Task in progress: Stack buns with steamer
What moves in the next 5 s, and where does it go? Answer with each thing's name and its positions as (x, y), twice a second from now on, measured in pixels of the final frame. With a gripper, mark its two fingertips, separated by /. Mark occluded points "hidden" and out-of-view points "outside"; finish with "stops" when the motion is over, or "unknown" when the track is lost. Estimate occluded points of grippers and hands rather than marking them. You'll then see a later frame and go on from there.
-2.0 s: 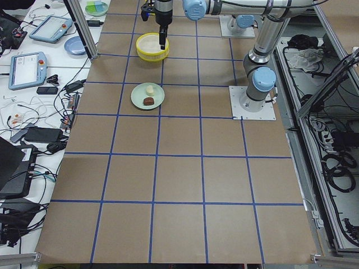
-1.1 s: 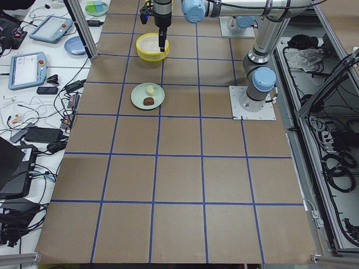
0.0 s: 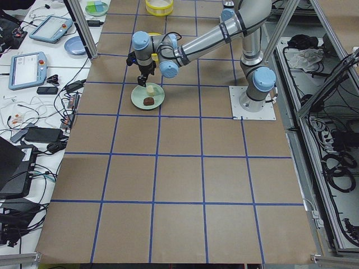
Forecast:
pale yellow bun: (150, 90) (150, 90) (149, 89) (149, 89) (148, 74) (146, 51) hidden hidden hidden hidden hidden
yellow steamer tier: (159, 5) (161, 5) (163, 5) (165, 5) (165, 3) (163, 0) (161, 0) (160, 1) (158, 5) (156, 8) (155, 13)
left gripper: (144, 87)/(141, 83) (145, 89)/(143, 85) (145, 89)/(144, 85) (146, 89)/(146, 85) (147, 74)/(146, 71) (148, 51)/(145, 48) (151, 50)/(148, 47) (153, 51)/(150, 48) (151, 55)/(149, 51) (149, 58)/(148, 54) (148, 64)/(147, 59)

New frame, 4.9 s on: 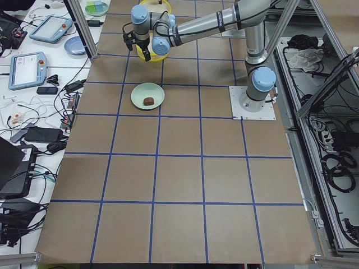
brown bun: (149, 101) (149, 101) (149, 101) (149, 101) (149, 101) (144, 90) (139, 75) (139, 61) (141, 49) (146, 39) (150, 36)
yellow steamer tier: (155, 11) (154, 25) (153, 32) (153, 34) (152, 37) stops
left gripper: (148, 61)/(147, 56) (147, 79)/(146, 74) (147, 90)/(146, 85) (148, 96)/(147, 91) (148, 102)/(148, 98) (146, 92)/(145, 88) (144, 78)/(141, 73) (144, 64)/(141, 60) (146, 52)/(143, 47) (151, 41)/(148, 37) (154, 38)/(151, 34)
right gripper: (160, 4)/(162, 2) (160, 18)/(162, 16) (160, 24)/(161, 22) (159, 26)/(161, 24) (159, 29)/(161, 26) (158, 29)/(160, 26) (158, 29)/(160, 26) (157, 26)/(159, 23) (156, 24)/(158, 20) outside outside

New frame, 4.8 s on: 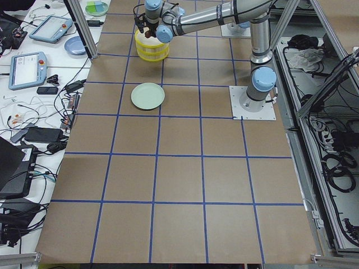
brown bun: (149, 34) (151, 39) (151, 43) stops
left gripper: (153, 36)/(150, 32) (155, 40)/(152, 36) (156, 42)/(153, 37) (157, 40)/(154, 35) (158, 42)/(156, 37) (160, 46)/(159, 42) (162, 50)/(162, 46) stops

